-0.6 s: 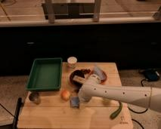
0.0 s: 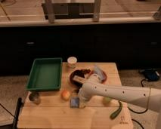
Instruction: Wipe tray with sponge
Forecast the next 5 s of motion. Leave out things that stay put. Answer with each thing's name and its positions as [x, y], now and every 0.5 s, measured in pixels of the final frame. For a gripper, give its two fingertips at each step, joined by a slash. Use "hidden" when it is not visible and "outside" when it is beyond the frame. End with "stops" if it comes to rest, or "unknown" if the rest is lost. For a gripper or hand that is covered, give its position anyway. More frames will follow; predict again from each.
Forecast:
blue sponge: [75, 102] [74, 98] [72, 94] [71, 91] [70, 87] [69, 83] [67, 79] [66, 75] [65, 72] [64, 69] [62, 70]
robot's right gripper: [78, 103]/[78, 102] [79, 100]/[78, 99] [78, 95]/[78, 94] [77, 89]/[76, 88] [75, 84]/[74, 83] [72, 80]/[72, 79] [70, 74]/[70, 73] [69, 70]/[69, 69] [68, 68]/[67, 67] [65, 67]/[65, 66] [62, 67]/[61, 66]

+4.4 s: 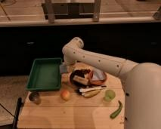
blue sponge: [64, 69] [62, 70] [61, 71] [59, 72] [58, 73] [56, 74] [55, 75] [53, 76] [52, 77] [50, 78] [49, 80]
robot's right gripper: [66, 67]/[66, 66] [63, 67]/[62, 66] [57, 67]/[57, 66] [56, 68]/[55, 67] [53, 69]/[53, 69] [52, 71]/[51, 70] [51, 73]/[50, 72] [49, 74]/[49, 74] [49, 76]/[48, 75] stops

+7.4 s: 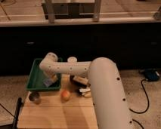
blue sponge: [48, 82] [51, 82] [48, 82] [45, 82] [48, 83] [50, 78] [44, 77] [47, 79] [50, 82] [48, 80] [43, 79]
robot's right gripper: [49, 79]/[48, 79] [51, 79]/[50, 78] [48, 74]/[48, 74] [43, 76]/[42, 75] [47, 80]/[46, 79] [51, 75]/[50, 75] [44, 74]/[43, 73] [40, 80]/[39, 79] [49, 81]/[48, 80] [50, 75]/[49, 75] [42, 75]/[41, 75]

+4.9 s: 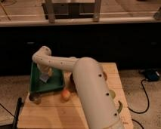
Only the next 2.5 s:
blue sponge: [45, 78] [41, 81] [50, 83] [54, 79] [46, 77] [46, 81]
robot's right gripper: [43, 75]/[42, 74] [40, 78]/[39, 78] [49, 79]/[48, 79] [54, 75]/[53, 75] [46, 74]/[45, 74] [45, 78]/[44, 77]

